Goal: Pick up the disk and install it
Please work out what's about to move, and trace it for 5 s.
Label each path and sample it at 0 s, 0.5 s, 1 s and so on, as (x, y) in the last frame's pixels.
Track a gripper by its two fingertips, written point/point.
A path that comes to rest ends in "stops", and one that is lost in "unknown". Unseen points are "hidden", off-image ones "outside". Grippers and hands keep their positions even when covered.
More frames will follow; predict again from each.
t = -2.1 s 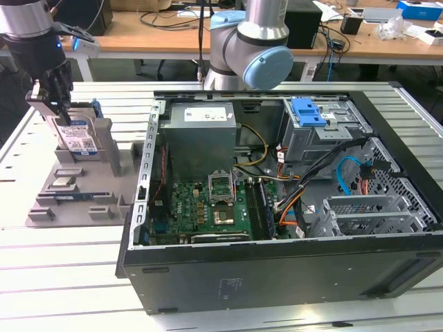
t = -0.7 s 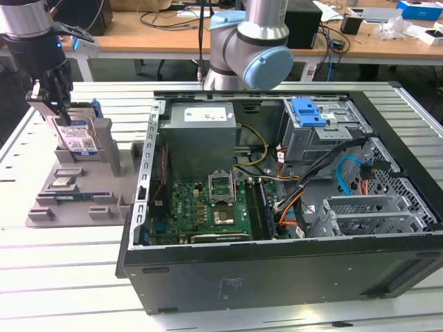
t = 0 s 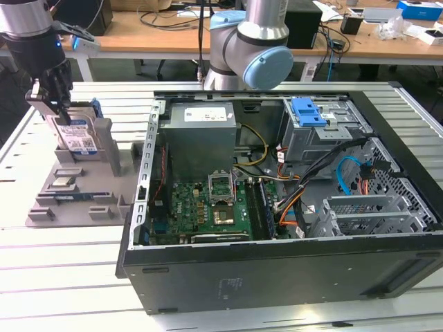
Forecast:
hard disk in blue caddy: (78, 131) (76, 129) (74, 126) (72, 123) (69, 119) (65, 115) (62, 109) (59, 103) (57, 100) (55, 93) (52, 86)
gripper: (70, 116)/(65, 125) (68, 113)/(64, 121) (66, 109)/(62, 118) (65, 106)/(61, 115) (63, 101)/(58, 109) (60, 95)/(55, 104) (59, 92)/(54, 100) (54, 81)/(49, 90) (53, 79)/(47, 87) (51, 75)/(45, 83) (48, 67)/(42, 75)

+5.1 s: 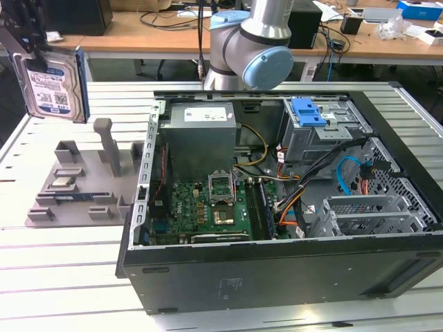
hard disk in blue caddy: (51, 84) (48, 77) (45, 68) (42, 59) (39, 52) (36, 46) (33, 39) (29, 33) (27, 27) (25, 23) (25, 23)
gripper: (47, 65)/(41, 73) (43, 55)/(37, 64) (39, 46)/(33, 54) (35, 36)/(28, 43) (31, 29)/(24, 36) (29, 22)/(21, 30) (24, 13)/(17, 20) (21, 5)/(13, 12) outside/(10, 4) outside outside

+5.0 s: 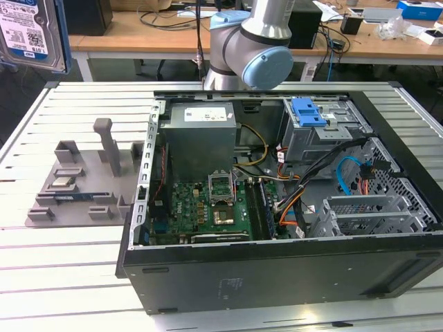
hard disk in blue caddy: (25, 23) (29, 23) (41, 23) (57, 23) (74, 23) (90, 23) (111, 23) (132, 23) (151, 24) (169, 24) (185, 24)
gripper: outside outside outside outside outside/(60, 0) outside/(81, 0) outside/(102, 0) outside/(124, 1) outside/(146, 1) outside/(163, 1) outside/(181, 2)

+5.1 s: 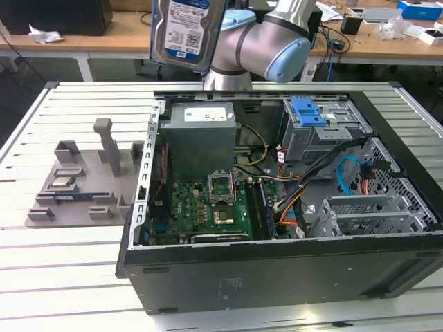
hard disk in blue caddy: (188, 24) (202, 24) (216, 24) (229, 24) (252, 24) (266, 24) (273, 24) (274, 26) (276, 29) (277, 32) (280, 35)
gripper: outside/(184, 2) outside/(200, 2) outside/(217, 2) outside/(231, 2) outside/(250, 3) outside/(272, 3) outside/(278, 3) outside/(278, 4) (277, 1)/(280, 7) (279, 3)/(282, 10) (281, 7)/(284, 14)

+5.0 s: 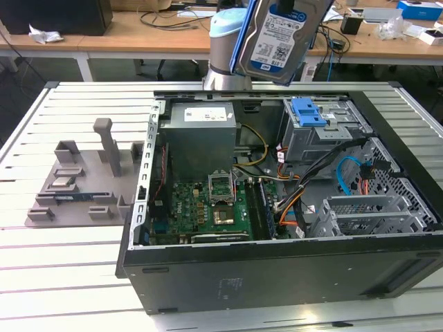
hard disk in blue caddy: (280, 35) (282, 39) (284, 42) (286, 45) (288, 48) (290, 52) (293, 56) (296, 60) (299, 65) (302, 70) (305, 75)
gripper: (281, 7)/(284, 14) (283, 10)/(286, 17) (285, 13)/(288, 21) (287, 17)/(291, 25) (288, 20)/(293, 28) (290, 23)/(295, 32) (292, 27)/(297, 36) (294, 31)/(299, 40) (297, 35)/(302, 45) (301, 44)/(307, 55) (304, 50)/(310, 62)

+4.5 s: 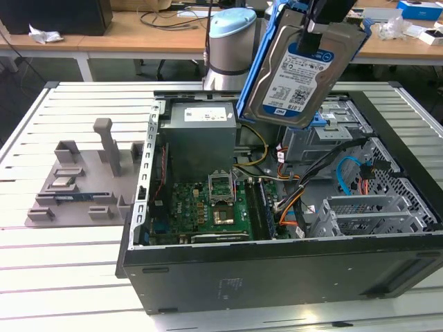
hard disk in blue caddy: (302, 70) (305, 75) (309, 80) (312, 85) (316, 91) (319, 96) (323, 103) (328, 111) (334, 121) (342, 128) (359, 130)
gripper: (301, 44)/(307, 55) (304, 50)/(310, 62) (307, 56)/(313, 68) (310, 62)/(317, 75) (314, 70)/(321, 84) (318, 76)/(325, 91) (322, 83)/(329, 99) (326, 92)/(334, 110) (332, 104)/(341, 124) (338, 110)/(348, 130) (358, 112)/(369, 132)

